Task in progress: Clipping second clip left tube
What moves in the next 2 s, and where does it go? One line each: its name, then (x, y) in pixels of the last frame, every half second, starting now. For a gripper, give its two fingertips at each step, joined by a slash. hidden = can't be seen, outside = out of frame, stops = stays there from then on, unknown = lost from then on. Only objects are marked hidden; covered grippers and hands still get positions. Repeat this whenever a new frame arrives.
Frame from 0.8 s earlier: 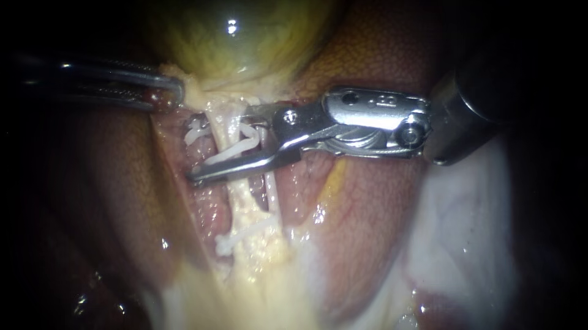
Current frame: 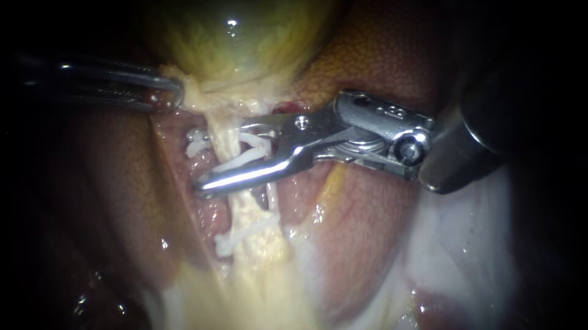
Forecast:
white plastic surgical clip: (231, 152) (232, 187) (232, 215) (230, 219) (227, 223)
right gripper: (189, 136)/(196, 188) (191, 173)/(207, 226) (189, 208)/(211, 254) (188, 220)/(203, 252) (187, 232)/(194, 249)

